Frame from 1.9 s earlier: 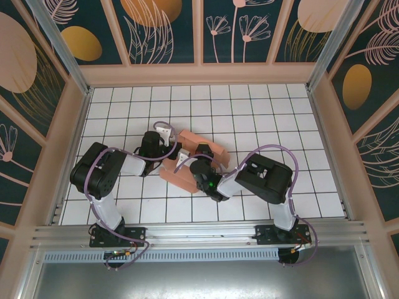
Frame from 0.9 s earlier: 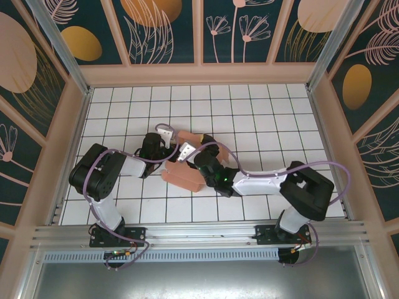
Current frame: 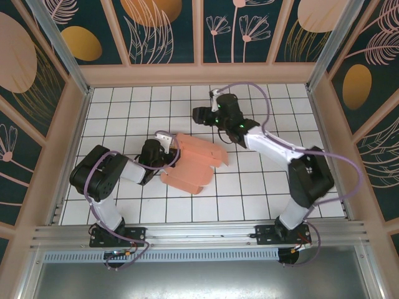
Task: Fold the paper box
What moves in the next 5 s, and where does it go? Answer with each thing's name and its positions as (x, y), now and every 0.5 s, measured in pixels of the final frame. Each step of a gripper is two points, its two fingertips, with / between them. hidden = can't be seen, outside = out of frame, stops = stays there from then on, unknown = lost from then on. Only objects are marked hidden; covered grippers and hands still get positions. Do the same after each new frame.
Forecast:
pink paper box: (193, 162) (192, 163) (192, 164) (192, 164) (192, 164) (193, 164) (193, 164) (193, 162) (197, 155) (200, 145) (200, 143)
robot's left gripper: (178, 150)/(180, 150) (179, 149)/(181, 150) (179, 149)/(182, 150) (179, 146)/(182, 147) (181, 145)/(182, 145) (182, 146)/(182, 146) (182, 145)/(182, 145) (182, 145)/(182, 145) (183, 139)/(183, 139) (187, 130)/(188, 130) (189, 128)/(190, 128)
robot's right gripper: (196, 111)/(210, 110) (184, 133)/(193, 133) (183, 135)/(191, 135) (183, 135)/(191, 135) (183, 134)/(190, 135) (182, 135)/(189, 136) (182, 135)/(189, 136) (188, 133)/(200, 135) (232, 118)/(244, 122) (245, 132)/(255, 136) (225, 137)/(230, 139)

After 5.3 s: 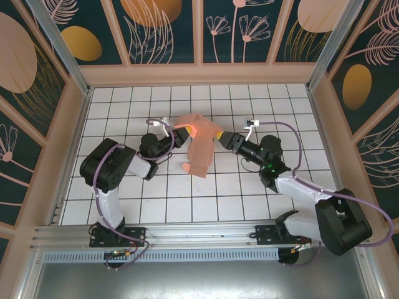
pink paper box: (200, 142) (200, 143) (200, 143) (200, 143) (198, 141) (191, 138) (185, 135) stops
robot's left gripper: (190, 128)/(190, 128) (189, 128)/(189, 128) (188, 128)/(188, 128) (187, 129)/(187, 129) (184, 128)/(185, 128) (168, 127)/(168, 126) (164, 127)/(164, 127) stops
robot's right gripper: (217, 133)/(221, 134) (213, 132)/(214, 133) (214, 134)/(215, 134) (215, 135)/(217, 136) (218, 133)/(227, 136) (209, 106)/(219, 108) (179, 101)/(190, 102) (180, 104)/(191, 105) (173, 106)/(186, 106) (179, 108)/(188, 109) (181, 113)/(191, 114)

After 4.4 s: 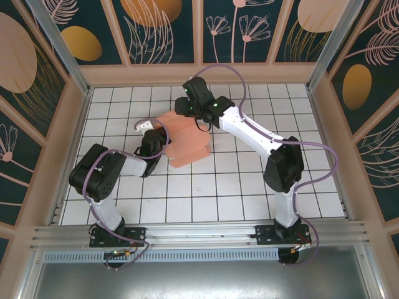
pink paper box: (185, 135) (185, 136) (186, 136) (187, 136) (187, 136) (188, 136) (189, 136) (192, 138) (194, 140) stops
robot's left gripper: (162, 129)/(162, 128) (162, 129)/(162, 129) (166, 127)/(166, 126) (167, 127)/(167, 127) (167, 127)/(167, 127) (166, 127)/(166, 127) (167, 126)/(167, 126) (173, 128)/(174, 128) (180, 126)/(180, 126) stops
robot's right gripper: (179, 106)/(189, 107) (178, 112)/(188, 113) (198, 100)/(209, 103) (182, 106)/(190, 106) (186, 109)/(188, 110) (184, 109)/(188, 109) (185, 110)/(196, 110) (229, 99)/(237, 99) (210, 117)/(217, 114) (200, 128)/(207, 123) (202, 130)/(207, 126)

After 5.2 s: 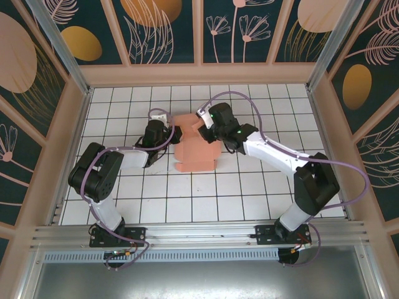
pink paper box: (196, 143) (197, 140) (198, 138) (199, 137) (199, 136) (199, 135) (199, 134) (199, 135) (198, 136) (197, 137) (195, 140)
robot's right gripper: (202, 129)/(207, 125) (206, 121)/(209, 120) (208, 118)/(208, 118) (207, 119)/(210, 117) (208, 118)/(211, 116) (209, 118)/(212, 116) (209, 115)/(212, 113) (204, 116)/(212, 112) (197, 119)/(213, 109) (228, 103)/(243, 103) (216, 116)/(229, 116)

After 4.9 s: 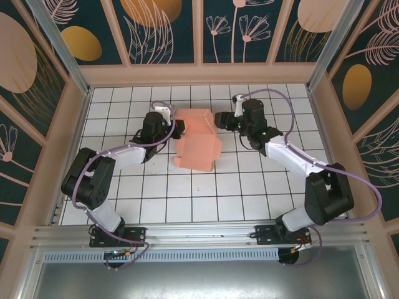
pink paper box: (196, 140) (192, 144) (186, 150) (175, 161) (169, 167) (181, 156) (178, 156) (178, 156) (183, 151) (198, 136) (198, 137)
robot's left gripper: (183, 122)/(184, 122) (183, 123)/(183, 123) (173, 132)/(173, 132) (162, 155)/(163, 155) (163, 142)/(171, 147) (172, 140)/(181, 145) (171, 122)/(186, 130) (119, 124)/(142, 120) (112, 135)/(131, 126) (124, 135)/(141, 127) (145, 150)/(160, 143)
robot's right gripper: (217, 116)/(231, 115) (218, 115)/(232, 114) (226, 112)/(241, 112) (224, 116)/(238, 116) (223, 119)/(237, 118) (221, 122)/(235, 121) (218, 123)/(232, 122) (191, 132)/(205, 127) (197, 138)/(211, 133) (222, 140)/(237, 140) (234, 140)/(246, 142)

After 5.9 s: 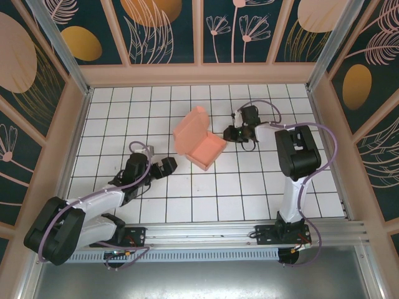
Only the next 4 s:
robot's left gripper: (159, 167)/(175, 162) (162, 140)/(181, 145) (165, 116)/(184, 127) (168, 125)/(177, 132) (171, 136)/(174, 139) (173, 133)/(175, 135) (173, 133)/(176, 136) (176, 136)/(176, 136) (176, 137)/(176, 137)
robot's right gripper: (225, 136)/(227, 136) (224, 152)/(231, 152) (225, 130)/(237, 127) (226, 127)/(239, 121) (226, 123)/(238, 118) (226, 123)/(238, 119) (226, 124)/(238, 120) (226, 124)/(238, 120) (221, 130)/(232, 121)

